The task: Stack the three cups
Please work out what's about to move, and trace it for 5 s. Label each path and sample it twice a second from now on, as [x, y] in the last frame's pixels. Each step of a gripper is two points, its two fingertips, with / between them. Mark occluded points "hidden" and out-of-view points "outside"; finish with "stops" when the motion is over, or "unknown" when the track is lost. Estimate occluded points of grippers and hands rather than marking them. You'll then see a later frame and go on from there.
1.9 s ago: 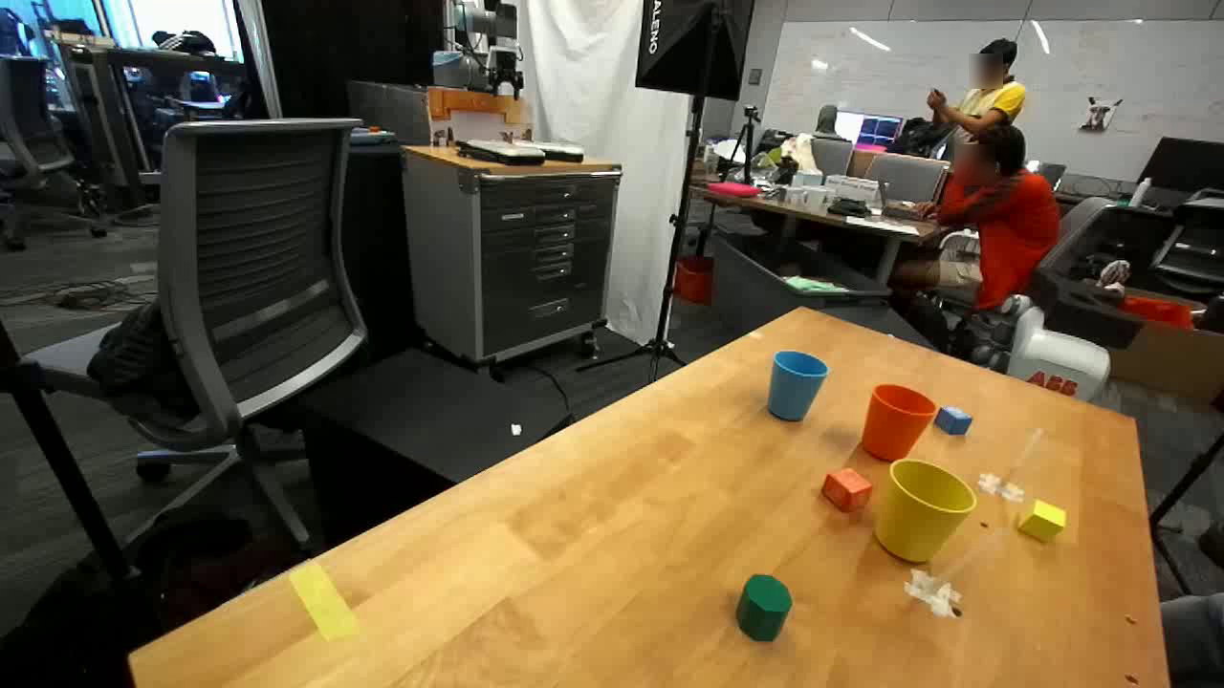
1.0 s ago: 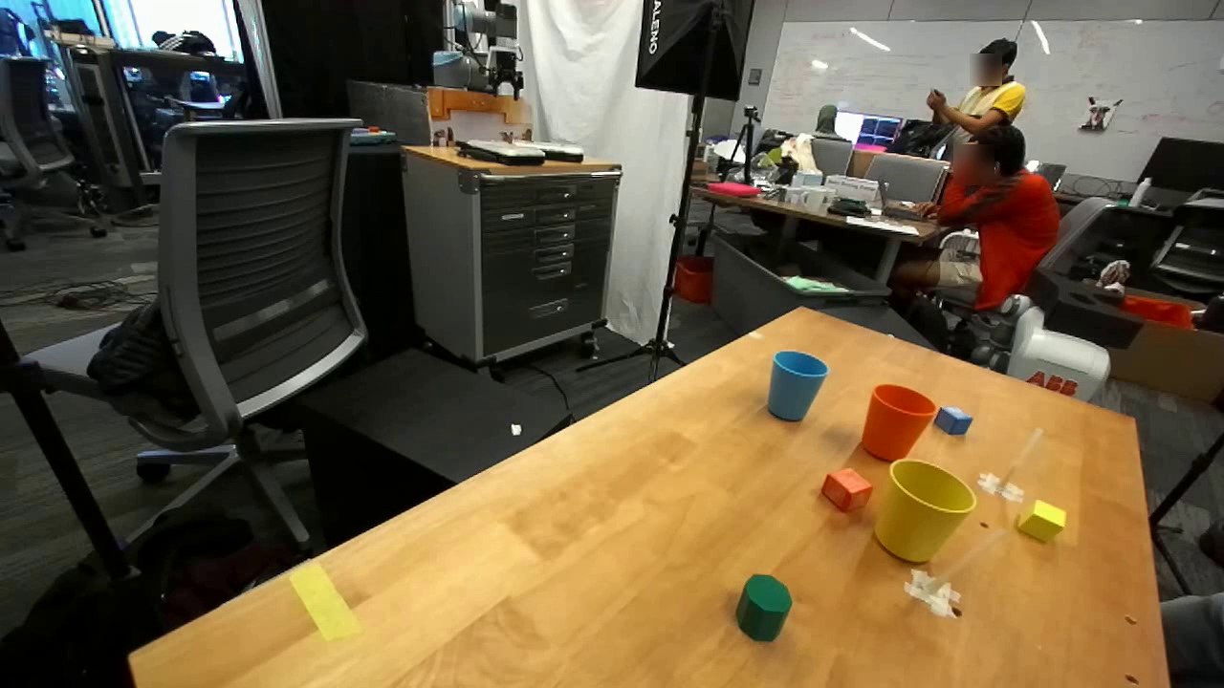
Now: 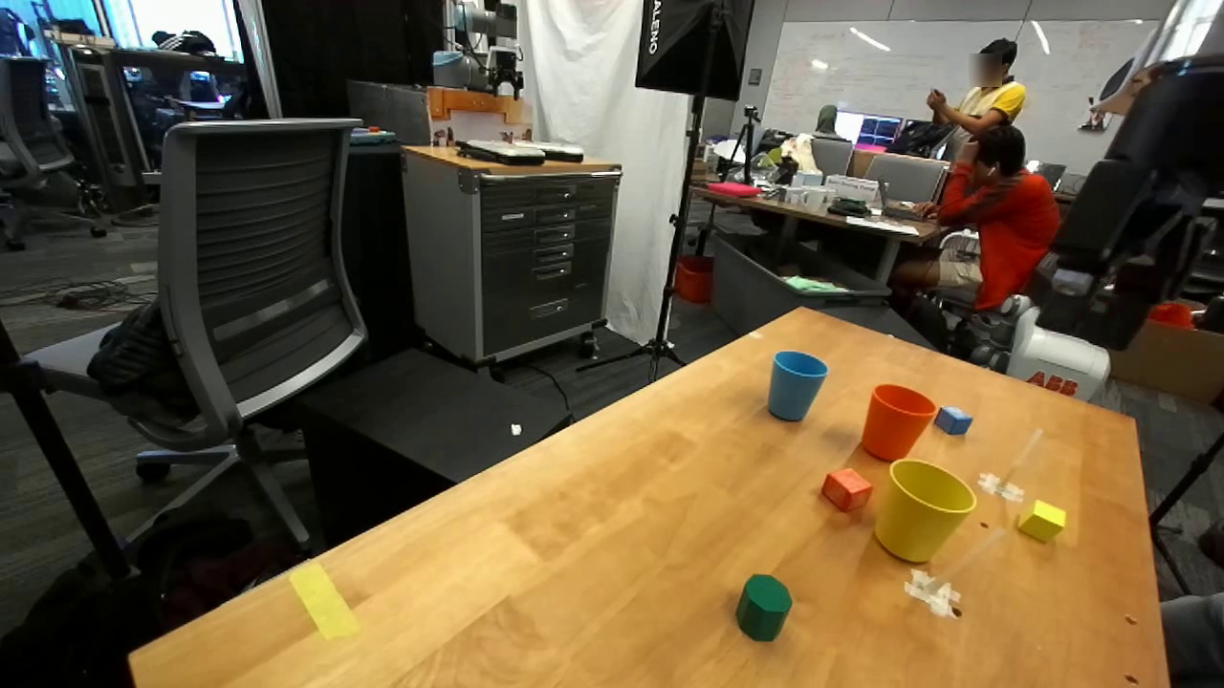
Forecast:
yellow cup: [924, 510] [924, 510] [924, 510] [924, 510] [924, 510] [924, 510] [914, 507] [916, 502] [924, 472] [930, 404] [926, 343]
gripper: [1106, 347]/[1058, 334] [1025, 368]/[971, 362] [965, 415]/[908, 414] [938, 449]/[882, 452] [927, 475]/[871, 481] [912, 492]/[866, 499] [892, 501]/[878, 503] [897, 488]/[893, 488] [910, 463]/[907, 463] [921, 378]/[917, 377] [912, 317]/[908, 316]

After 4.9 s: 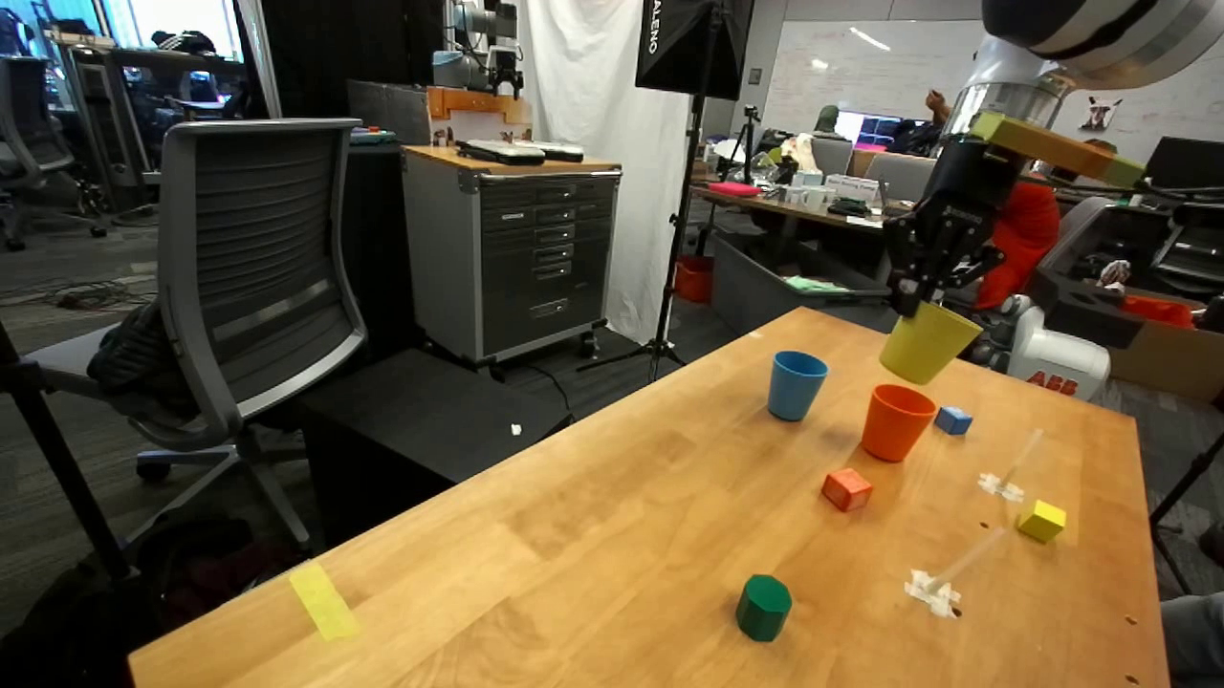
yellow cup: [928, 342] [919, 347] [912, 368] [906, 390] [901, 409] [901, 409] [901, 409] [901, 409] [901, 409] [909, 414] [911, 412]
gripper: [913, 320]/[909, 319] [901, 326]/[897, 325] [893, 344]/[889, 343] [891, 362]/[887, 361] [905, 375]/[877, 369] [925, 372]/[859, 359] [924, 384]/[853, 371] [921, 395]/[851, 384] [914, 415]/[860, 407] [893, 420]/[879, 418] [891, 419]/[883, 418]

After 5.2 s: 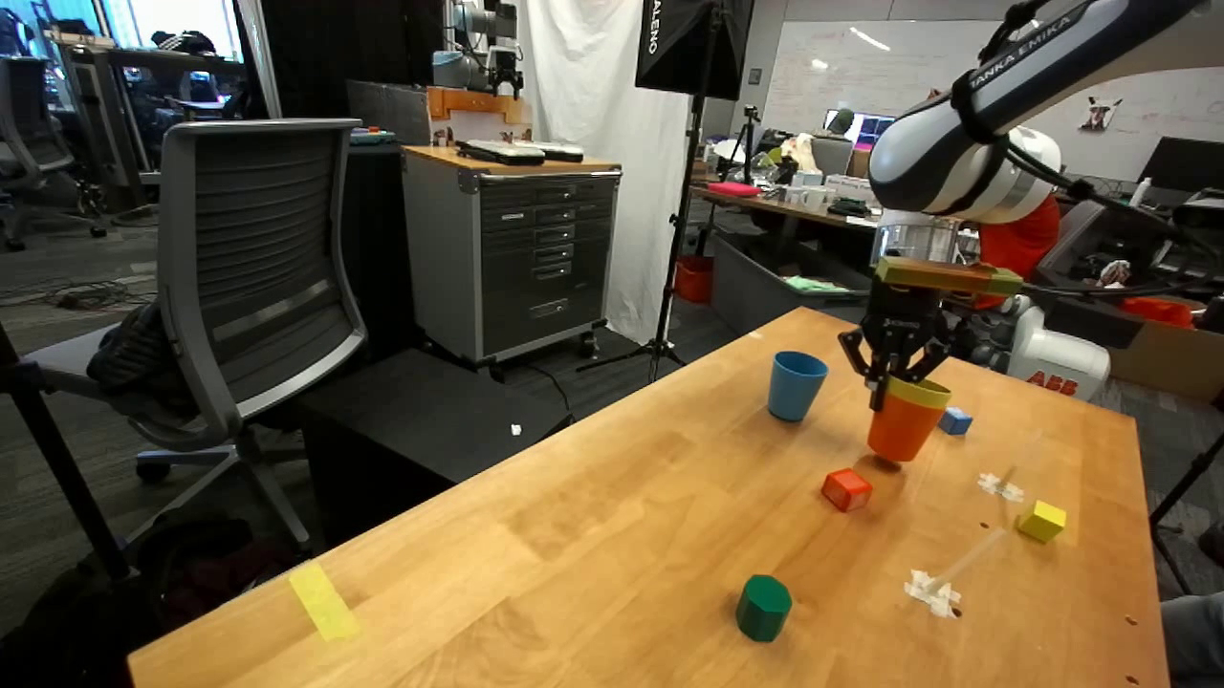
yellow cup: [908, 409] [901, 347] [882, 279] [854, 280] [833, 303] [821, 319] [818, 334] [815, 350] [808, 359] stops
orange cup: [903, 422] [894, 361] [872, 294] [845, 293] [825, 314] [814, 330] [811, 347] [809, 363] [803, 373] stops
gripper: [887, 413]/[880, 412] [878, 349]/[871, 348] [857, 281]/[851, 279] [829, 278]/[822, 275] [809, 305]/[803, 303] [799, 316]/[793, 314] [797, 338]/[791, 336] [798, 354]/[792, 352] [803, 350]/[779, 343] [811, 337]/[753, 320] [825, 295]/[761, 277]

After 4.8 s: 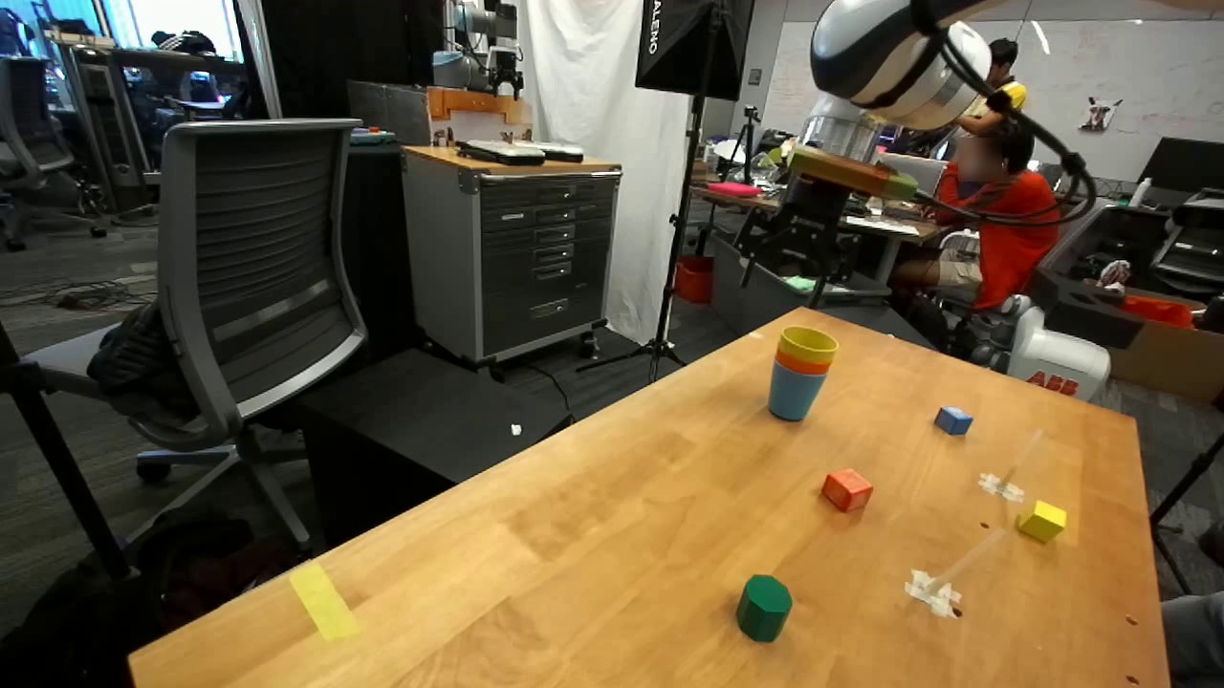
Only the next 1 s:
gripper: [811, 308]/[748, 290] [869, 304]/[805, 291] [978, 382]/[933, 392]

